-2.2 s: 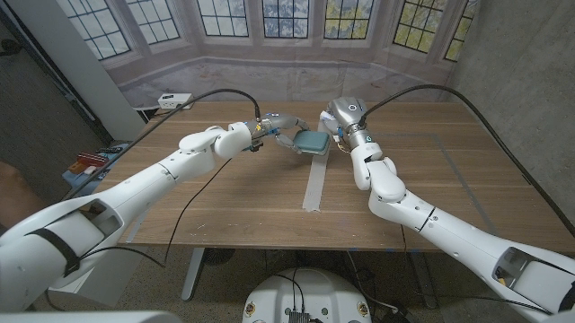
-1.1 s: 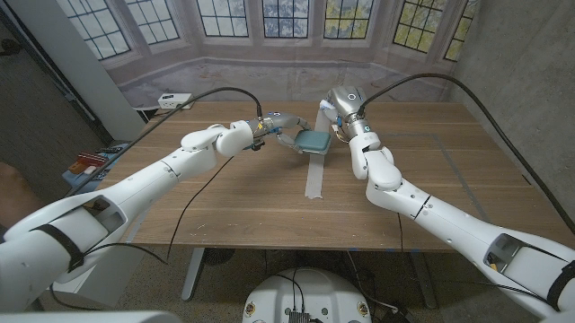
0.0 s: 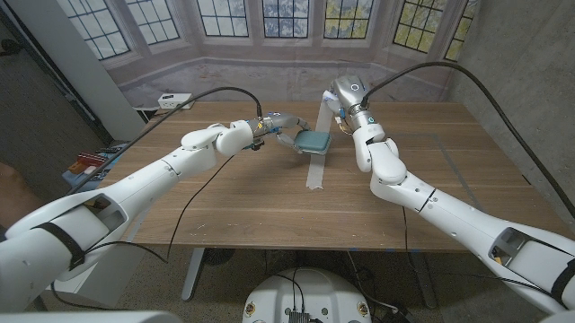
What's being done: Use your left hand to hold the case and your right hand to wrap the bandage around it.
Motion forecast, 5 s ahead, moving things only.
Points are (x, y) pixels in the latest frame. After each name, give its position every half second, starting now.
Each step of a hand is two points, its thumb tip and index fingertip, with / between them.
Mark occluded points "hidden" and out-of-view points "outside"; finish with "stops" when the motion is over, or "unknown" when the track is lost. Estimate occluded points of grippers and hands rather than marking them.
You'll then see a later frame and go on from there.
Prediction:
teal case: (313, 143) (314, 143) (315, 143) (316, 142) (317, 140) (318, 138) (320, 137) stops
gray bandage strip: (320, 142) (320, 139) (321, 136) (322, 131) (324, 127) stops
left five-fingered robot hand: (302, 152)/(310, 129) (303, 152)/(311, 130) (303, 152)/(312, 130) (304, 151)/(314, 130) (306, 149)/(316, 128) (307, 147)/(317, 125) (308, 146)/(318, 124) stops
right five-fingered robot hand: (324, 93)/(329, 92) (325, 91)/(329, 89) (325, 88)/(330, 86) (326, 82)/(331, 81) (328, 79)/(333, 78) (330, 79)/(334, 77) (331, 79)/(336, 78) (328, 82)/(333, 80) (323, 86)/(327, 83) (318, 90)/(323, 87) (313, 96)/(319, 92)

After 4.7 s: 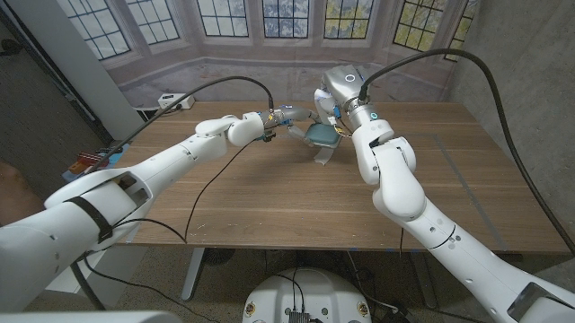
teal case: (323, 136) (324, 136) (325, 136) (326, 136) (327, 136) (327, 135) (328, 134) (328, 132) (329, 127) (330, 123) (331, 120)
left five-fingered robot hand: (312, 144)/(320, 124) (313, 144)/(321, 124) (314, 144)/(321, 124) (315, 144)/(322, 124) (316, 144)/(323, 123) (316, 143)/(324, 122) (317, 141)/(324, 121) (317, 139)/(324, 119) (317, 134)/(325, 114) (317, 129)/(326, 110) (319, 126)/(327, 106)
right five-fingered robot hand: (316, 92)/(322, 89) (311, 98)/(317, 93) (308, 102)/(314, 97) (305, 107)/(311, 103) (303, 113)/(309, 109) (303, 120)/(309, 115) (303, 126)/(308, 121) (303, 133)/(308, 127) (302, 136)/(308, 131) (302, 140)/(307, 135) (301, 145)/(307, 139)

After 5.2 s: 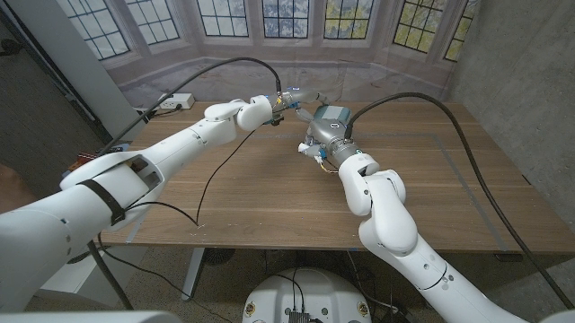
right five-fingered robot hand: (300, 147)/(306, 141) (299, 151)/(306, 145) (300, 153)/(307, 147) (303, 152)/(309, 146) (306, 151)/(312, 145) (308, 151)/(315, 145) (311, 151)/(317, 144) (313, 150)/(319, 144) (316, 149)/(323, 144) (320, 149)/(326, 143) (324, 148)/(330, 142)

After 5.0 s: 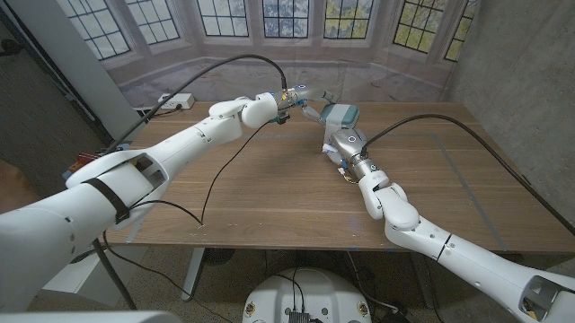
right five-fingered robot hand: (324, 148)/(330, 143) (326, 146)/(332, 140) (330, 143)/(335, 138) (335, 141)/(339, 135) (337, 139)/(341, 134) (337, 140)/(342, 134) (338, 141)/(343, 135) (339, 142)/(344, 136) (340, 141)/(345, 135) (343, 137)/(347, 131) (344, 134)/(348, 128)

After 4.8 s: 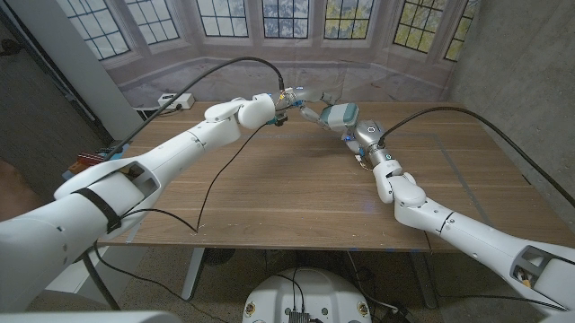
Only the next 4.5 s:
left five-fingered robot hand: (324, 125)/(332, 105) (324, 126)/(332, 106) (325, 127)/(332, 106) (326, 128)/(332, 107) (327, 129)/(331, 108) (325, 132)/(330, 110) (323, 134)/(329, 112) (322, 137)/(328, 114) stops
right five-fingered robot hand: (343, 135)/(348, 129) (344, 132)/(349, 127) (344, 128)/(349, 123) (343, 125)/(349, 119) (344, 123)/(349, 118) (345, 121)/(350, 115) (347, 120)/(350, 113) (347, 116)/(350, 111) stops

